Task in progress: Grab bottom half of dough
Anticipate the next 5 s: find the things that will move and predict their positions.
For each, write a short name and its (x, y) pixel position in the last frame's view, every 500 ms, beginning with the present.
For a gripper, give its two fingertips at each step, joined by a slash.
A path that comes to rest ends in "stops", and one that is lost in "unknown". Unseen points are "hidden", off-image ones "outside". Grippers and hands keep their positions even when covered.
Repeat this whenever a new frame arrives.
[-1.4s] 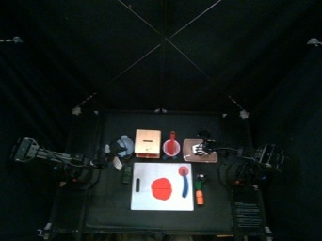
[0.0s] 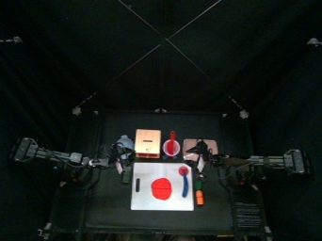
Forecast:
left gripper: (135, 151)/(135, 152) (136, 149)/(135, 155) (136, 148)/(135, 156) (137, 149)/(136, 158) (138, 152)/(136, 160) (138, 153)/(137, 161) stops
right gripper: (186, 151)/(186, 151) (186, 152)/(186, 151) (184, 161)/(183, 160) (178, 179)/(177, 177) (172, 190)/(171, 187) (169, 198)/(168, 191) (167, 198)/(166, 191) (165, 196)/(163, 191) (164, 195)/(161, 190) (163, 194)/(161, 191) (166, 195)/(164, 192)

